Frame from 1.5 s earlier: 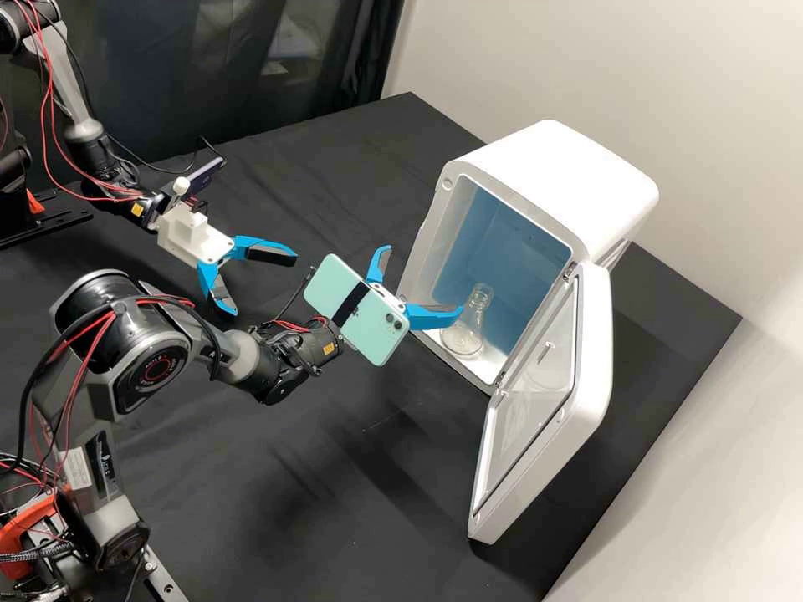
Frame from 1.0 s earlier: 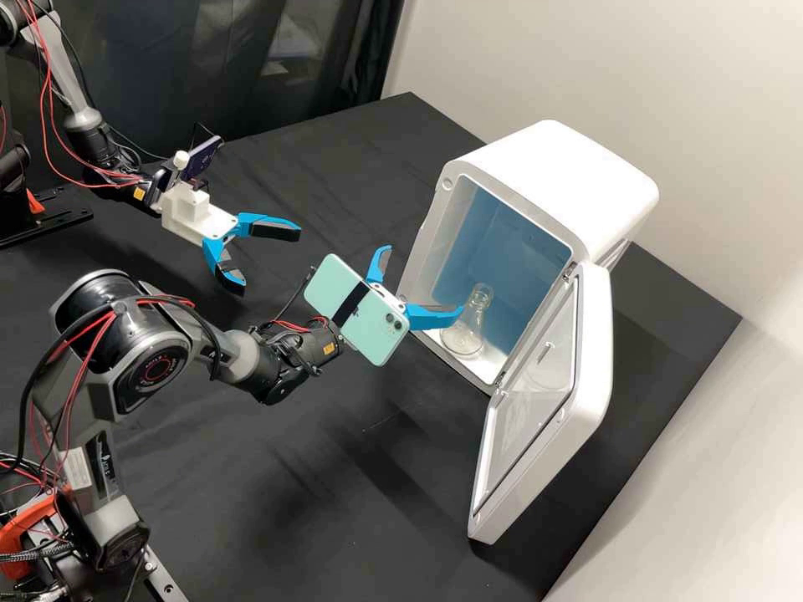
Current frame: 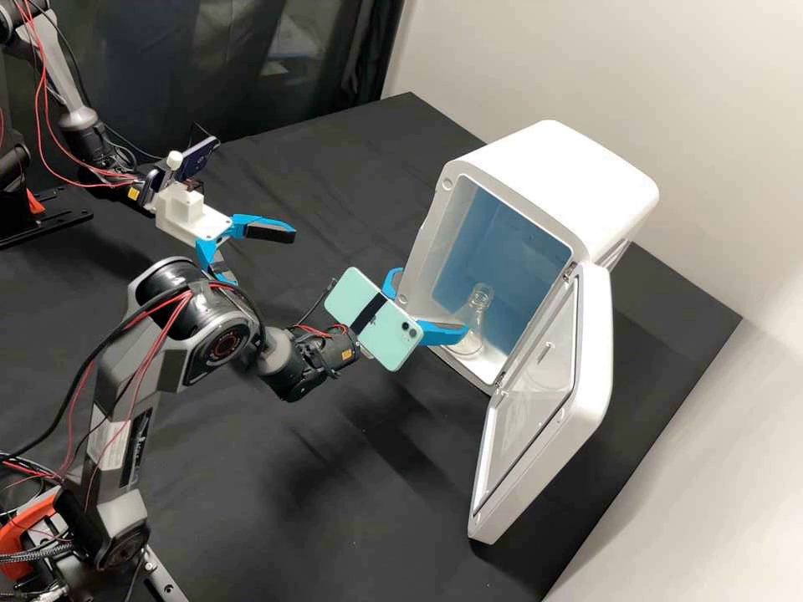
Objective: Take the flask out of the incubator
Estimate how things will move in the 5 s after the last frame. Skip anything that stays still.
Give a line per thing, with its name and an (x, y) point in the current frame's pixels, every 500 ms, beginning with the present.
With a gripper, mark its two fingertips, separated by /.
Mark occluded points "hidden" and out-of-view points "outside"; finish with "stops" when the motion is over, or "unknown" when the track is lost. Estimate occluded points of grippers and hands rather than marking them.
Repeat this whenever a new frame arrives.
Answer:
robot's right gripper: (429, 325) (436, 333) (443, 339) (447, 336) (455, 323) (459, 318) (458, 317) (455, 322) (449, 322) stops

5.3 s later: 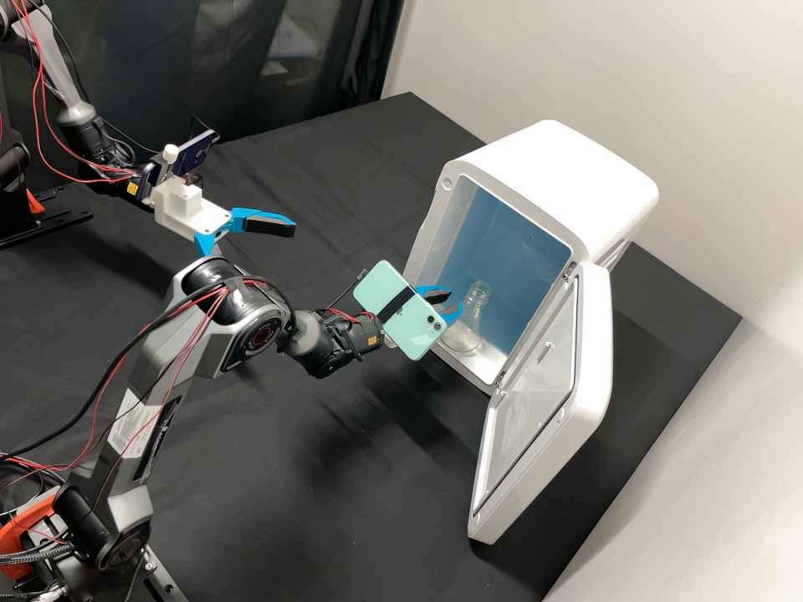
robot's right gripper: (447, 324) (441, 334) (443, 345) (465, 341) (496, 322) (467, 327) (469, 328) (480, 324) (478, 318) (433, 318) (427, 310)

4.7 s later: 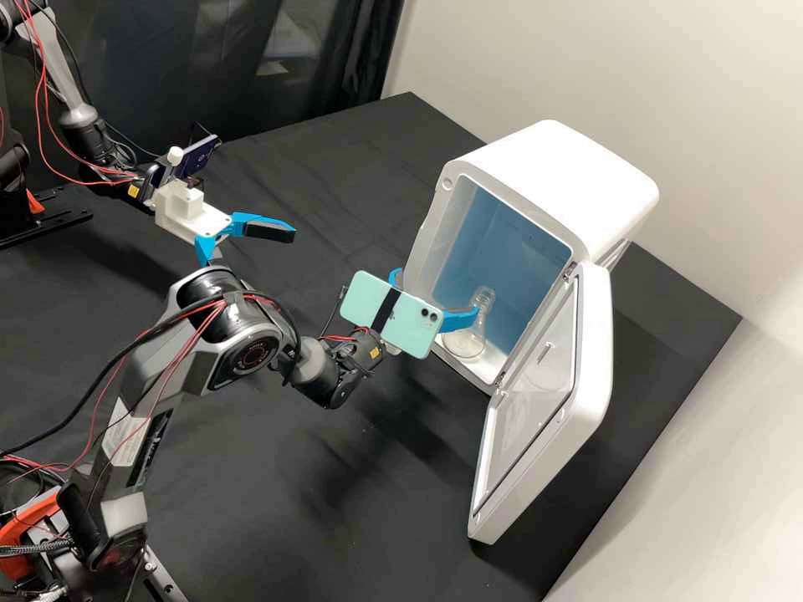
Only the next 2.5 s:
robot's left gripper: (225, 279)/(282, 234) (224, 280)/(282, 234) (222, 282)/(281, 236) (219, 287)/(280, 242) (219, 288)/(280, 243) (215, 298)/(278, 253)
robot's right gripper: (439, 316) (425, 309) (432, 311) (436, 338) (455, 343) (449, 346)

